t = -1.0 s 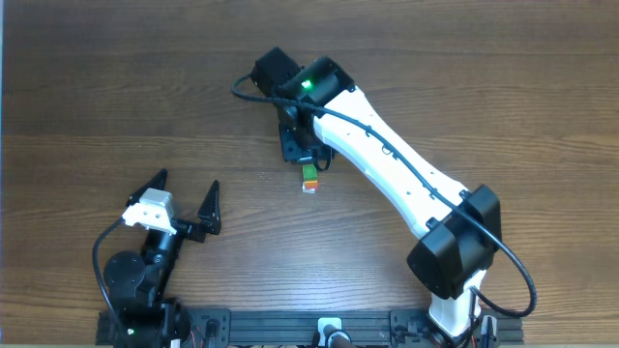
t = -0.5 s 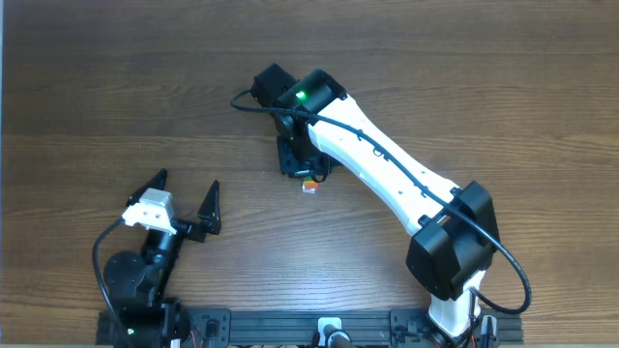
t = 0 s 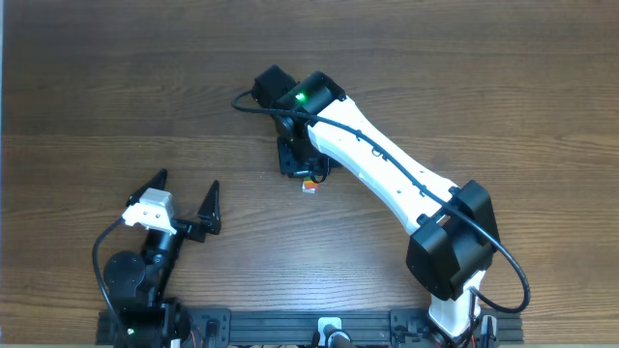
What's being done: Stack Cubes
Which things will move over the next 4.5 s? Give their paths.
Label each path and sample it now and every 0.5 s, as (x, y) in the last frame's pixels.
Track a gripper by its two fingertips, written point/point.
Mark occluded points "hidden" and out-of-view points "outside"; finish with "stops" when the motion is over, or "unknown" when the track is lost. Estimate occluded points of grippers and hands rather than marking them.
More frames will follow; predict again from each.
robot's right gripper: (304, 173)/(309, 173) (303, 174)/(309, 173) (293, 176)/(320, 173) (301, 115)/(347, 114) (413, 102)/(460, 107) (439, 148)/(493, 149) (422, 179)/(476, 174) stops

